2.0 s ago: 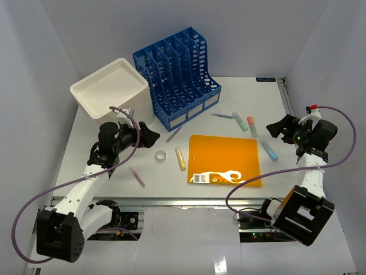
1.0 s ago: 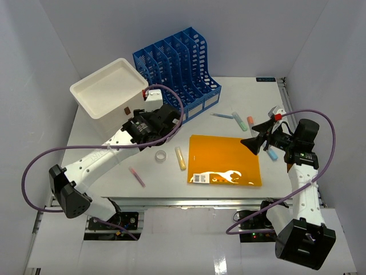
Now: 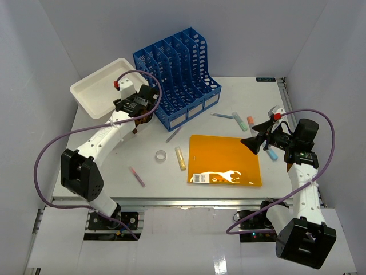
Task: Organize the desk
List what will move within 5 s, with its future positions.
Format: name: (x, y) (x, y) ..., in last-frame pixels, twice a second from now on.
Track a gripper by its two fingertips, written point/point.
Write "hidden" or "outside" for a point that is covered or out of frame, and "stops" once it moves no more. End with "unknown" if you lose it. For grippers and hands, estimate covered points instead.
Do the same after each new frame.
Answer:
cream drawer with brown tab: (117, 100) (117, 100) (117, 100) (127, 110) (132, 115) stops
robot's left gripper: (122, 116)/(132, 110) (123, 113)/(129, 110) (126, 113)/(128, 112) (139, 124)/(141, 123) (144, 129)/(149, 126) (149, 139)/(168, 136) (173, 158)/(188, 159) (175, 155)/(188, 155) (176, 156)/(185, 156) (177, 157)/(182, 157) (173, 126)/(177, 130)

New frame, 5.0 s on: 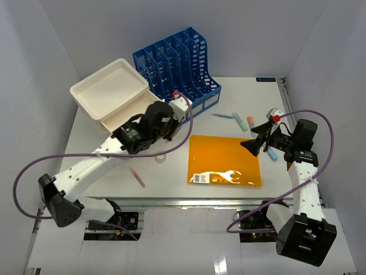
orange highlighter: (252, 127) (252, 127) (252, 127) (252, 127) (252, 127) (252, 127) (252, 127) hidden hidden (136, 117) (137, 117)
robot's left gripper: (170, 123)/(175, 126) (142, 101)/(146, 105) (134, 93)/(152, 106) (137, 114)/(155, 123) (138, 139)/(154, 145) (139, 140)/(154, 146) (140, 142)/(154, 147) (140, 143)/(153, 147) (115, 136)/(125, 144) (122, 140)/(132, 145) (143, 135)/(154, 138)
robot's right gripper: (241, 142)/(251, 129) (241, 142)/(251, 129) (242, 136)/(254, 127) (250, 118)/(260, 115) (248, 125)/(256, 123) (250, 126)/(254, 125) (250, 126)/(254, 125) (196, 111)/(197, 107) (142, 108)/(141, 103) (137, 113)/(134, 96) (208, 89)/(217, 71)

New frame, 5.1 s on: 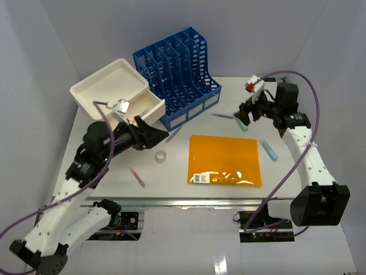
green highlighter: (240, 121) (240, 121) (240, 121) hidden hidden hidden hidden hidden (134, 111) (134, 113) (134, 115)
blue pen: (222, 116) (222, 116) (222, 116) (221, 117) (219, 119) (217, 124) hidden hidden (214, 133) stops
robot's left gripper: (158, 133)/(169, 133) (197, 143)/(212, 143) (173, 138)/(188, 140) (150, 146)/(163, 147) (147, 147)/(160, 148) (128, 139)/(140, 141) (107, 144)/(114, 147) (110, 146)/(117, 148) (139, 148)/(152, 150) (149, 157)/(163, 160) (146, 160)/(158, 163)
robot's right gripper: (235, 114)/(246, 102) (247, 129)/(260, 126) (234, 127)/(246, 121) (238, 126)/(245, 123) (241, 126)/(244, 124) (191, 113)/(192, 108) (154, 101)/(153, 96) (143, 108)/(138, 92) (215, 96)/(223, 78) (259, 154)/(274, 148) (265, 151)/(278, 147)

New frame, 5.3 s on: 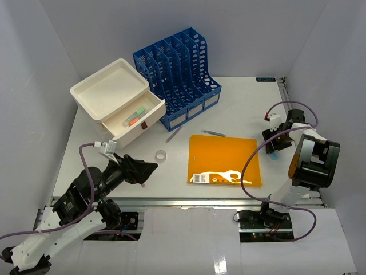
cream drawer with brown tab: (132, 115) (132, 115) (132, 115) (132, 115) (132, 115) (132, 115) (132, 114) (128, 111) (120, 103) (116, 99) (116, 99)
blue highlighter: (270, 150) (270, 149) hidden hidden hidden hidden (130, 113) (129, 111) hidden hidden hidden
robot's left gripper: (145, 161)/(157, 163) (142, 163)/(153, 165) (134, 159)/(143, 162) (125, 159)/(133, 160) (126, 160)/(135, 161) (138, 154)/(150, 155) (167, 143)/(175, 148) (145, 125)/(157, 135) (132, 113)/(148, 124) (129, 112)/(145, 119) (129, 127)/(140, 124)
robot's right gripper: (267, 152)/(276, 148) (269, 150)/(273, 148) (240, 125)/(242, 121) (158, 109)/(157, 104) (131, 113)/(128, 107) (141, 104)/(140, 90) (216, 137)/(216, 136) (223, 149)/(223, 148) stops

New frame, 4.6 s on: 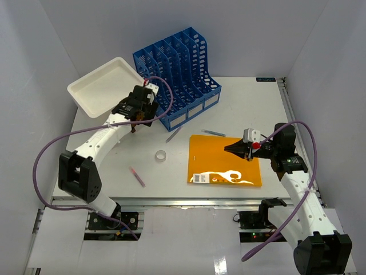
cream drawer with brown tab: (119, 110) (119, 110) (119, 110) (119, 110) (123, 115) (130, 122) stops
blue pen: (214, 133) (214, 133) (214, 133) (214, 133) (214, 133) (214, 133) (214, 133) (214, 133) (214, 133) (209, 133) (179, 129)
robot's left gripper: (130, 113)/(145, 119) (128, 128)/(140, 124) (124, 125)/(137, 118) (126, 122)/(134, 117) (131, 122)/(132, 121) (142, 133)/(143, 133) (140, 137)/(157, 132) (142, 151)/(157, 150) (140, 166)/(152, 162) (139, 177)/(151, 167) (136, 187)/(148, 173)
robot's right gripper: (224, 148)/(224, 147) (224, 148)/(224, 147) (224, 148)/(225, 147) (225, 148)/(225, 147) (225, 148)/(225, 146) (225, 148)/(225, 146) (222, 152)/(226, 135) (211, 136)/(216, 126) (213, 136)/(215, 132) (214, 135)/(214, 134) (177, 134)/(177, 133)

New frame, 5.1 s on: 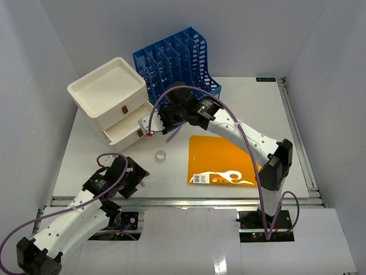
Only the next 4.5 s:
blue pen: (173, 128) hidden (130, 128) (130, 128) (130, 128) (130, 128) hidden hidden hidden hidden
pink pen: (137, 177) (137, 177) (137, 177) (137, 177) (137, 177) (141, 176) (156, 157) hidden hidden hidden
robot's left gripper: (136, 188)/(148, 174) (133, 189)/(144, 174) (132, 188)/(143, 175) (132, 185)/(141, 176) (135, 181)/(138, 178) (142, 179)/(143, 178) (155, 140)/(157, 141) (132, 115)/(133, 116) (122, 111)/(135, 121) (124, 121)/(144, 125)
robot's right gripper: (158, 121)/(157, 120) (129, 119)/(129, 117) (137, 118)/(133, 105) (197, 141)/(199, 127) (213, 138)/(217, 124) (213, 141)/(216, 127) (214, 139)/(218, 126) (215, 140)/(219, 126) (209, 161)/(206, 143) (179, 152)/(170, 142)

